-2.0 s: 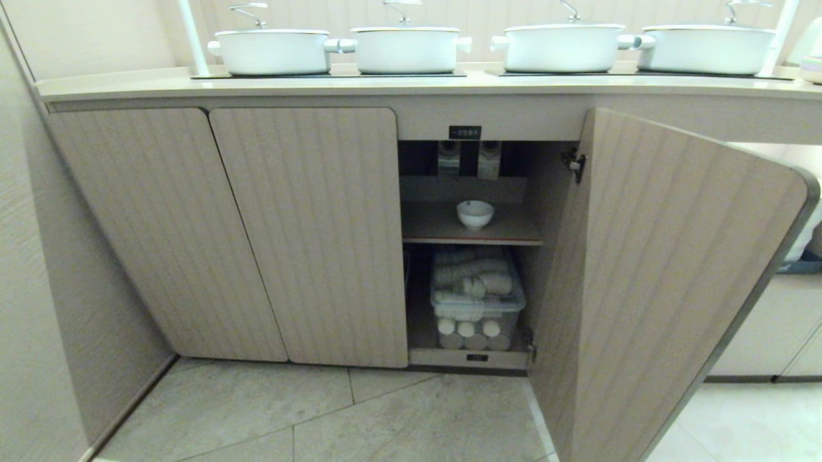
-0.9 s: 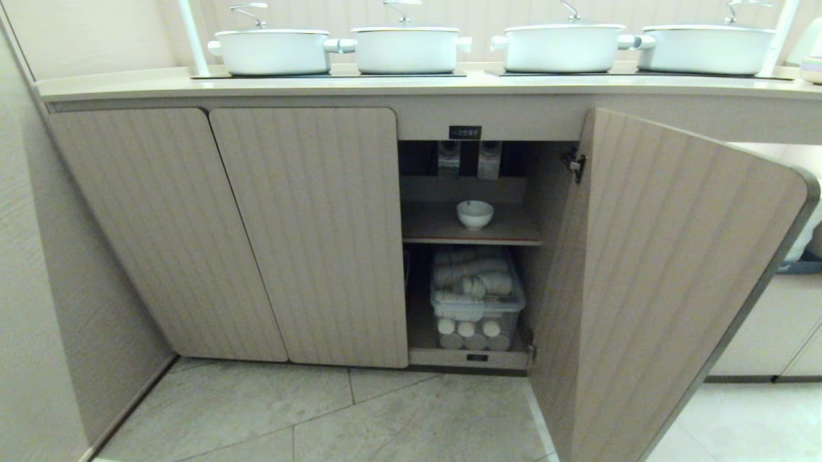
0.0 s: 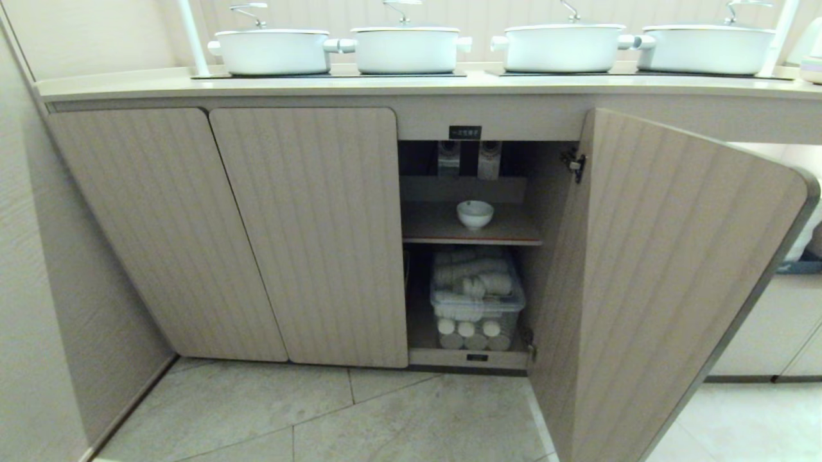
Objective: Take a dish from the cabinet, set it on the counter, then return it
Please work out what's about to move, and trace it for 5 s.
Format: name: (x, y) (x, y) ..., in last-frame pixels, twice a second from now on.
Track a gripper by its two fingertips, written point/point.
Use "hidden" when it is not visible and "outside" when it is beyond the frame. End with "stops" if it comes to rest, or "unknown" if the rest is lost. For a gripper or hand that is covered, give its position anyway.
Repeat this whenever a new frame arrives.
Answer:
small white bowl: (475, 214) (489, 214) (520, 214) (532, 214) (532, 213) (534, 217) (544, 231) (558, 250) (567, 260) (571, 266) (572, 267)

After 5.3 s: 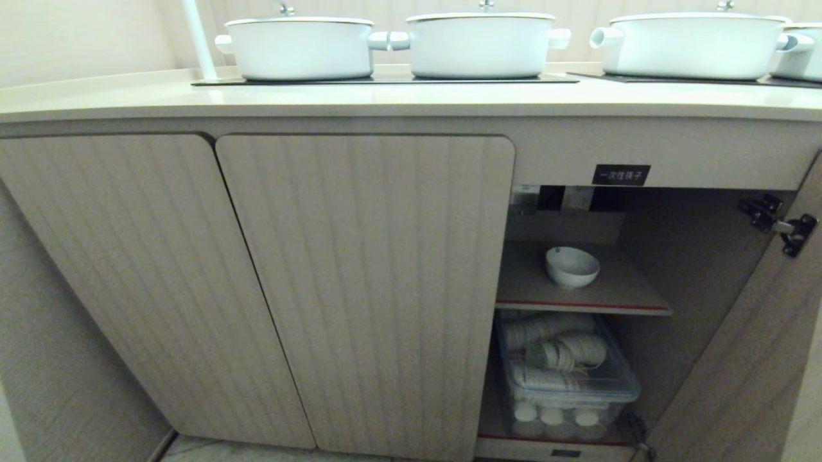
small white bowl: (572, 267) (572, 267) (572, 267) (576, 261) (585, 248) (596, 235) (601, 230) stops

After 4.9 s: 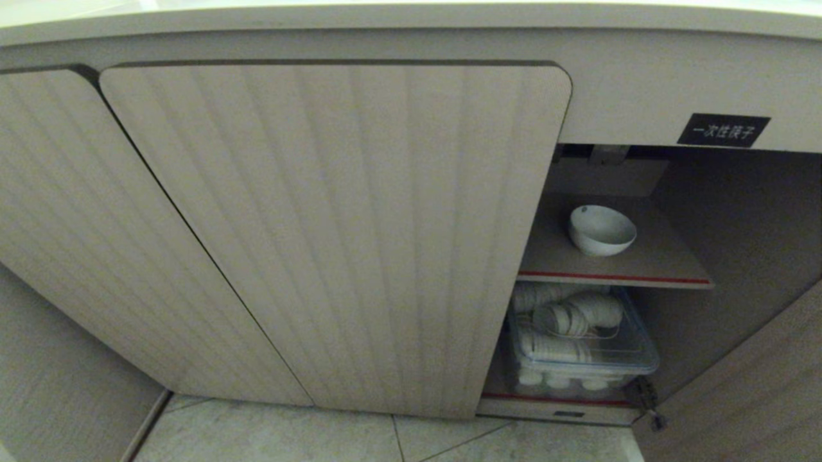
robot's right gripper: outside outside (811, 441)/(814, 441) (760, 384)/(763, 383) (690, 331)/(693, 330) (645, 292)/(646, 292) (645, 283)/(648, 284) (644, 260)/(646, 260) (637, 250)/(639, 250) (631, 243)/(633, 244) (635, 240)/(637, 240)

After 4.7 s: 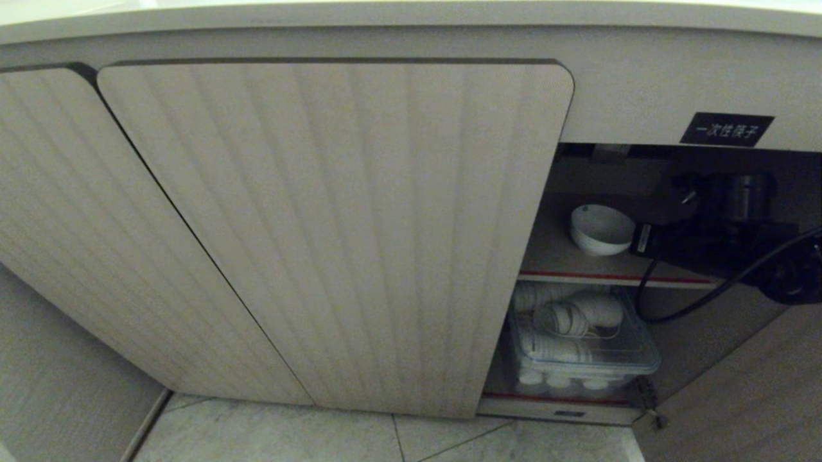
robot's right gripper: (634, 241)/(636, 241) (634, 240)/(638, 241) (618, 238)/(654, 245) (623, 230)/(674, 237) (623, 221)/(680, 229) (615, 219)/(673, 228) (610, 218)/(668, 227) (602, 216)/(659, 224) (595, 220)/(649, 228) (591, 219)/(644, 228) (589, 225)/(642, 234)

